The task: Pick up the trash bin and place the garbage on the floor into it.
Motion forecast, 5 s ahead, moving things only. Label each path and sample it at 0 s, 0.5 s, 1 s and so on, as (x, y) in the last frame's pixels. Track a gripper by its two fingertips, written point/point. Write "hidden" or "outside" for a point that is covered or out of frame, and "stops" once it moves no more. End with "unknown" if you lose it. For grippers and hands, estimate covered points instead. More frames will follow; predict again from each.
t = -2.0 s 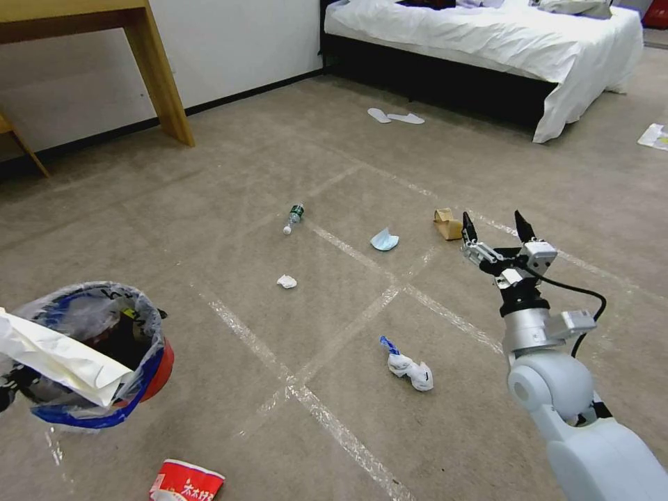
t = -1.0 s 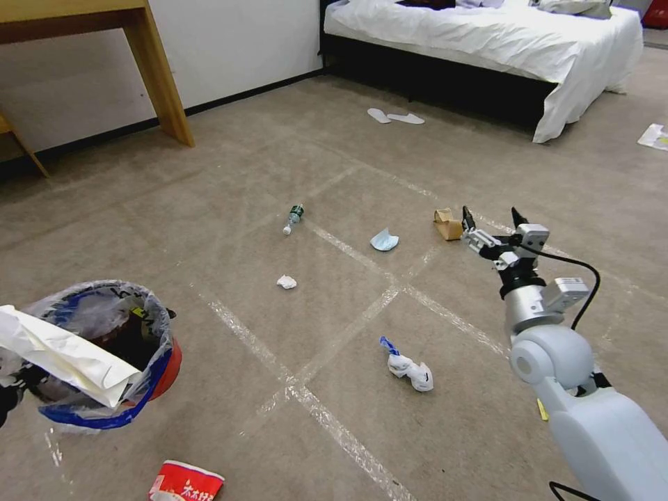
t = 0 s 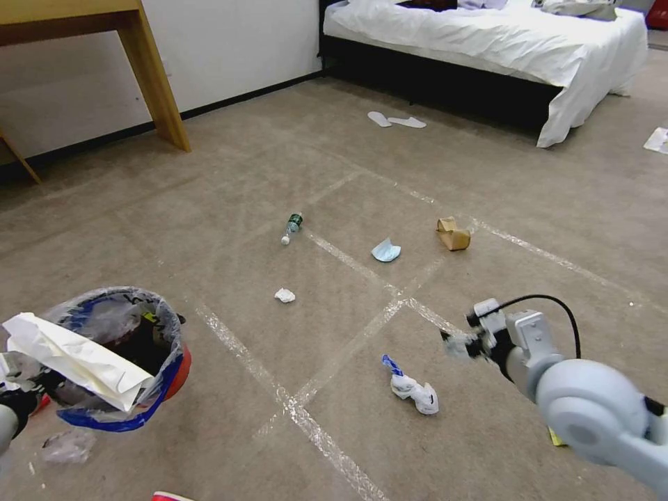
red trash bin with plastic liner: (109, 358) (110, 361) (107, 368) (102, 372) (105, 368) (110, 368) (115, 367) stops
knotted white and blue plastic bag: (412, 388) (412, 388) (412, 388) (412, 388) (411, 386) (330, 327) (249, 268) (182, 270) (125, 312) (106, 336) (105, 337)
robot's left gripper: (67, 362)/(67, 362) (68, 364)/(68, 364) (65, 375)/(65, 375) (57, 378)/(58, 378) (62, 374)/(62, 374) (62, 374)/(62, 374) (69, 373)/(69, 373) (75, 372)/(75, 372) stops
robot's right gripper: (488, 315)/(441, 331) (496, 375)/(456, 398) (441, 383)/(410, 407) (428, 378)/(401, 399) (419, 382)/(405, 392) (408, 363)/(408, 363) (294, 252)/(293, 252) (135, 313)/(134, 313) (123, 337)/(122, 337) (126, 344)/(126, 344) (128, 344)/(122, 348)

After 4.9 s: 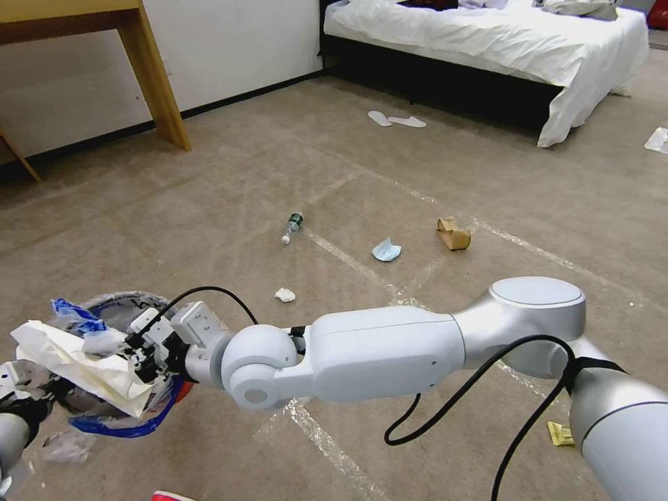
knotted white and blue plastic bag: (105, 339) (102, 330) (114, 358) (113, 374) hidden hidden hidden hidden hidden hidden hidden
robot's left gripper: (75, 368)/(76, 368) (76, 369)/(76, 369) (75, 369)/(76, 369) (68, 368)/(68, 368) (64, 358)/(64, 358) (67, 362)/(67, 362) (72, 361)/(72, 361) (68, 364)/(69, 364) (65, 365)/(65, 365) (67, 369)/(67, 369) (71, 372)/(71, 372)
robot's right gripper: (127, 347)/(127, 348) (130, 332)/(109, 350) (135, 290)/(79, 329) (236, 92)/(169, 82) (605, 76)/(550, 64) outside/(617, 189) (609, 254)/(539, 246) (594, 247)/(528, 241) (598, 248)/(533, 242) (662, 292)/(599, 265) (626, 448)/(585, 405)

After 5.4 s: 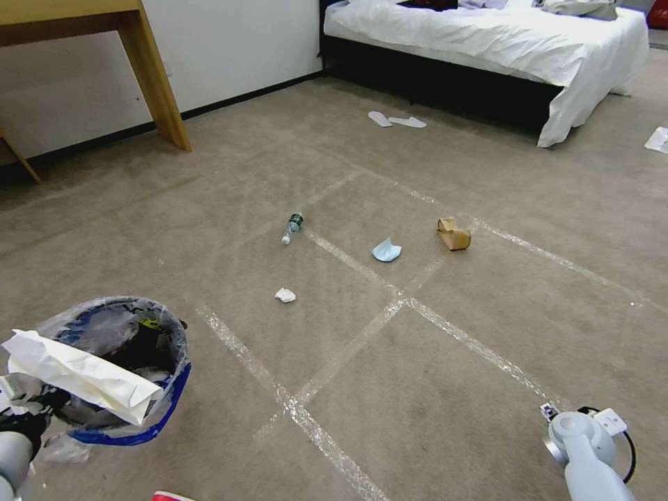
red trash bin with plastic liner: (110, 369) (110, 367) (110, 369) (115, 371) (125, 373) (130, 373) (130, 371) stops
yellow snack wrapper: hidden hidden hidden (566, 362) (441, 287) (283, 263) (158, 307) (97, 330) (132, 321) (139, 327) (139, 334)
robot's left gripper: (66, 376)/(66, 376) (66, 374)/(66, 374) (66, 376)/(66, 375) (69, 376)/(69, 375) (83, 379)/(83, 379) (88, 378)/(88, 378) (88, 373)/(88, 373) stops
robot's right gripper: (585, 455)/(553, 414) (585, 455)/(558, 420) (573, 445)/(563, 431) (574, 416)/(574, 416) (470, 249)/(470, 249) (219, 238)/(218, 238) (106, 312)/(106, 312) (106, 335)/(106, 335) (140, 322)/(140, 322) (147, 338)/(147, 338) (142, 334)/(142, 335)

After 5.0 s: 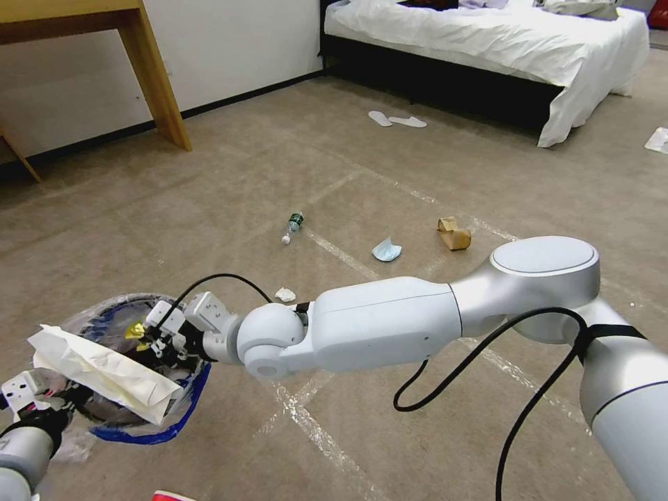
yellow snack wrapper: (139, 335) (139, 319) (145, 315) (151, 325) (154, 330) hidden (170, 354) (167, 352) (166, 352) (169, 358) (174, 363)
robot's right gripper: (144, 337)/(144, 338) (144, 321)/(144, 321) (147, 314)/(147, 315) (152, 331)/(152, 331) (164, 330)/(156, 339) (175, 318)/(144, 351) (168, 294)/(124, 336) (214, 104)/(144, 110) (505, 28)/(462, 8) (589, 138)/(541, 127) (614, 183)/(562, 171)

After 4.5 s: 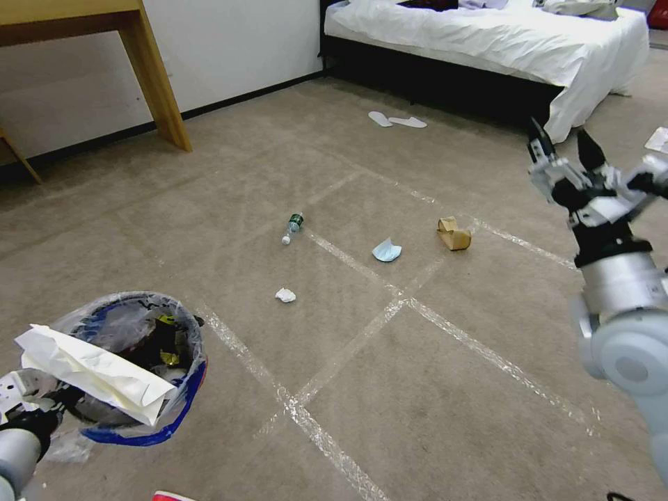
robot's right gripper: (592, 146)/(544, 134) (615, 185)/(563, 172) (631, 199)/(569, 191) (636, 251)/(566, 243) (630, 260)/(562, 251) (627, 259)/(560, 250) (621, 256)/(555, 248) (612, 258)/(548, 249) (597, 256)/(536, 248) (585, 257)/(526, 249) (577, 259)/(519, 251)

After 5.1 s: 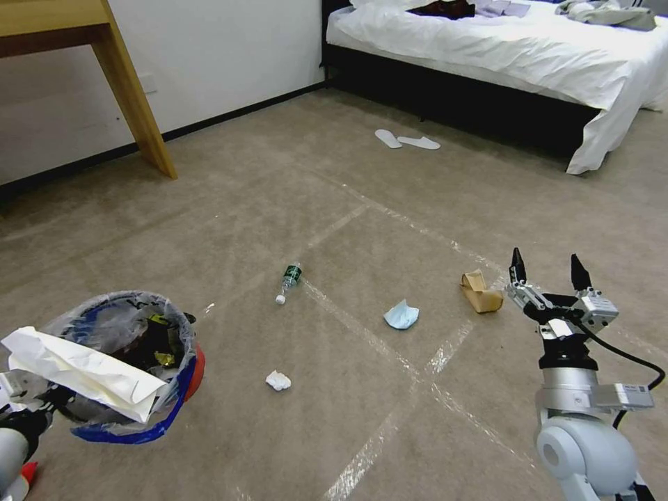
yellow snack wrapper: (164, 359) (164, 360) (164, 360) (165, 362) (158, 367) stops
robot's left gripper: (76, 374)/(76, 374) (78, 374)/(78, 373) (76, 375)/(77, 375) (77, 378)/(77, 378) (70, 384)/(70, 384) stops
robot's right gripper: (577, 258)/(519, 251) (572, 258)/(515, 251) (566, 256)/(509, 250) (469, 225)/(421, 229) (375, 239)/(335, 247) (324, 298)/(287, 317) (301, 331)/(269, 359) (290, 344)/(259, 375) (289, 352)/(260, 380) (290, 369)/(261, 396) (293, 380)/(265, 407)

